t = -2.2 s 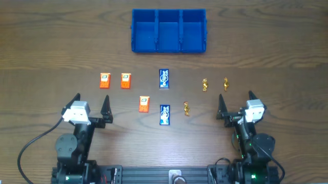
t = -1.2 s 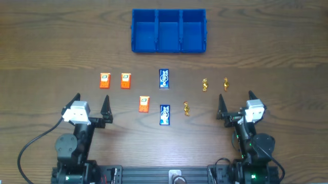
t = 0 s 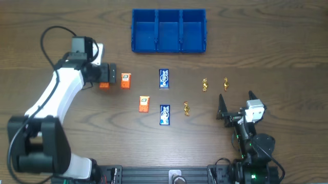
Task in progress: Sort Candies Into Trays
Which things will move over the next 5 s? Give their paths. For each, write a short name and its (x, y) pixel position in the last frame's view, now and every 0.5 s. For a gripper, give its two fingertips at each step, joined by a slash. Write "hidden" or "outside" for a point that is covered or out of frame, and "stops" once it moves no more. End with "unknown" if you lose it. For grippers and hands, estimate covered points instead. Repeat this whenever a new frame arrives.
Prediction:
orange Tic Tac box: (105, 80) (105, 80) hidden hidden hidden hidden hidden (142, 35) (145, 40) stops
robot's left gripper: (94, 67)/(117, 69) (98, 75)/(120, 77) (101, 78)/(116, 79) (104, 78)/(111, 79) (108, 55)/(116, 56) (142, 3)/(151, 4) (144, 19)/(152, 20) (135, 20)/(156, 20) (124, 29)/(150, 31) (121, 81)/(142, 82) (119, 79)/(138, 78)

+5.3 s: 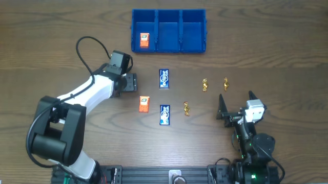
robot's left gripper: (120, 79)/(137, 79) (125, 79)/(133, 79) (142, 16)/(151, 16) (144, 24)/(153, 24) (134, 26)/(156, 26) (135, 100)/(159, 103) (139, 106)/(159, 107) (141, 103)/(153, 104) (144, 97)/(153, 98) (136, 14)/(146, 14) (142, 24)/(150, 24)

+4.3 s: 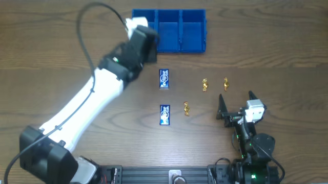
robot's left gripper: (145, 43)/(155, 43) (140, 21)/(149, 21) (139, 25)/(154, 25) outside (71, 73)/(104, 78) (85, 90)/(112, 96) stops
robot's right gripper: (221, 95)/(249, 92) (221, 95)/(249, 92) (221, 95)/(249, 92) (221, 95)/(249, 92) (221, 95)/(249, 92) (221, 95)/(249, 92) (221, 95)/(249, 92) (221, 94)/(248, 91) (201, 84)/(223, 80) (162, 103)/(186, 102) (151, 120)/(174, 119)

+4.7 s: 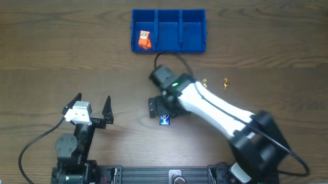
blue Eclipse mint tin: (165, 115) (164, 115) (164, 115) (164, 116) hidden hidden hidden hidden hidden (168, 39) (168, 39)
robot's right gripper: (153, 114)/(177, 112) (152, 119)/(175, 119) (159, 117)/(171, 117) (162, 117)/(170, 117) (161, 47)/(170, 48) (166, 30)/(173, 29) (162, 26)/(174, 26) (162, 39)/(180, 38) (155, 76)/(173, 75) (156, 83)/(171, 82) (161, 84)/(167, 84)

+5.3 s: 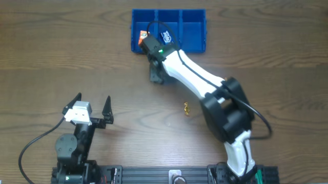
robot's right gripper: (161, 78)/(167, 78) (173, 9)/(181, 10) (168, 25)/(175, 25) (162, 26)/(179, 27) (171, 40)/(190, 39) (184, 101)/(201, 101) (181, 110)/(197, 110) (180, 108)/(193, 108) (182, 109)/(192, 109) (186, 108)/(188, 108) (194, 55)/(197, 55)

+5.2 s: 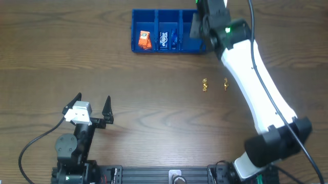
robot's right gripper: (201, 20)/(205, 21) (195, 29)/(198, 29) (191, 29)/(202, 29) (200, 50)/(213, 50) (201, 89)/(212, 89) (203, 84)/(213, 85) (205, 83)/(210, 84) (201, 83)/(204, 84) (197, 6)/(201, 6) (195, 23)/(199, 23) (189, 23)/(204, 23)

